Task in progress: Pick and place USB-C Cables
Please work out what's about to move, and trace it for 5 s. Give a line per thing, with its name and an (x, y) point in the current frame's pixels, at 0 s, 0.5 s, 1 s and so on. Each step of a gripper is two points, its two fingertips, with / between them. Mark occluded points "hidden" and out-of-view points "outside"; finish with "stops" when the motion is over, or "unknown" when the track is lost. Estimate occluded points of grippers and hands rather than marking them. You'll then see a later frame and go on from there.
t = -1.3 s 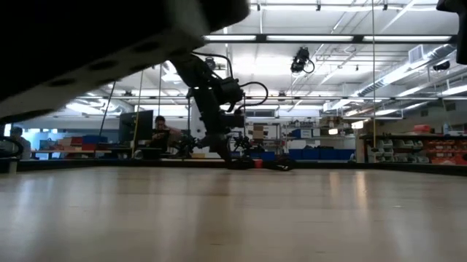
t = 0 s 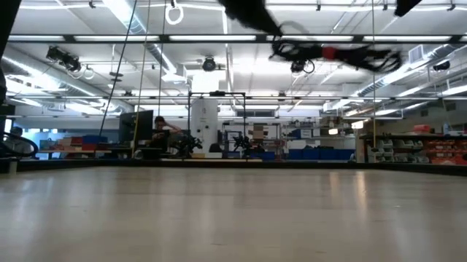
black cable bundle with red strap: (336, 54) (373, 37) (411, 19) (449, 2) (448, 18) (449, 21) (451, 20) (451, 20) (449, 20) (451, 23) (452, 26)
robot's left gripper: (281, 34)/(281, 34) outside outside outside outside outside outside outside (258, 17)/(248, 1) (247, 14)/outside (190, 40)/(179, 29)
robot's right gripper: (402, 8)/(400, 17) outside outside outside outside outside outside outside outside (466, 23)/(432, 50) outside

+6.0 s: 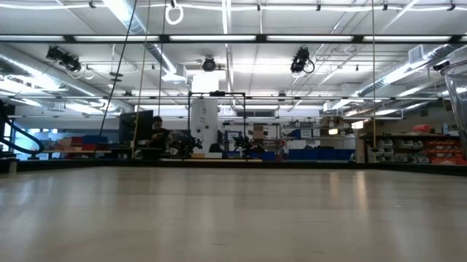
robot's left gripper: outside outside outside outside outside outside outside (63, 125)/(58, 126) outside outside outside

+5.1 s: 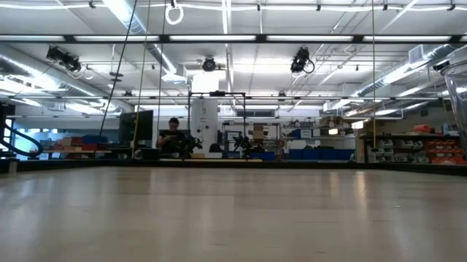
clear plastic bin: (460, 106) (460, 106) (460, 106) (460, 106) (460, 106) (460, 106) (460, 106) (460, 106) (460, 106) (440, 111) (415, 117)

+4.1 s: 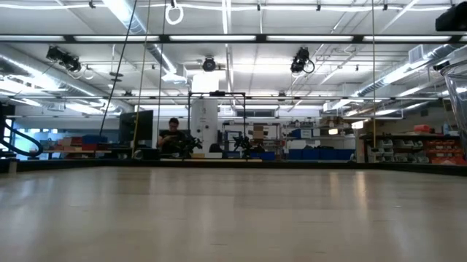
black cable bundle with red strap: hidden hidden hidden (369, 166) (293, 157) (250, 158) (222, 163) (233, 163) (243, 164) stops
teal braided cable bundle: hidden hidden hidden (374, 150) (298, 146) (248, 149) (217, 155) (229, 156) (239, 156) stops
white cable bundle: hidden hidden hidden (416, 177) (324, 169) (276, 169) (244, 170) (256, 170) (265, 170) stops
clear plastic bin: (460, 106) (435, 112) (410, 119) (372, 125) (302, 128) (251, 133) (217, 138) (230, 139) (241, 139) stops
robot's right gripper: outside outside outside (342, 127)/(342, 127) (292, 118)/(292, 118) (257, 135)/(257, 135) (230, 137)/(231, 137) (252, 138)/(252, 138) (251, 138)/(250, 138) (252, 139)/(252, 141) (249, 97)/(249, 102)

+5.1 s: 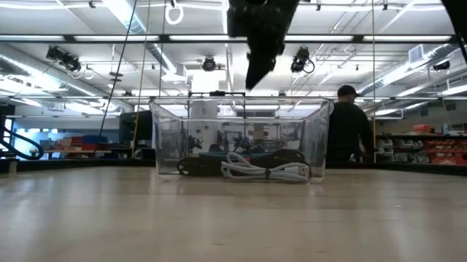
robot's left gripper: outside outside outside outside outside outside (92, 2)/(92, 2) (104, 18)/(103, 18) (108, 27)/(108, 27) (116, 48)/(116, 48) (118, 54)/(117, 54)
robot's right gripper: (249, 84)/(249, 89) (263, 30)/(262, 39) outside outside (373, 8)/(373, 8) (394, 19)/(393, 20) (399, 37)/(399, 38) (399, 28)/(398, 28) (385, 36)/(385, 36) (378, 48)/(377, 48) (378, 28)/(377, 28)

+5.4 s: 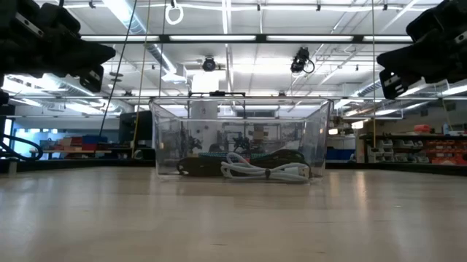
robot's right gripper: (380, 59)/(380, 60) (376, 60)/(375, 61) (386, 50)/(384, 52) stops

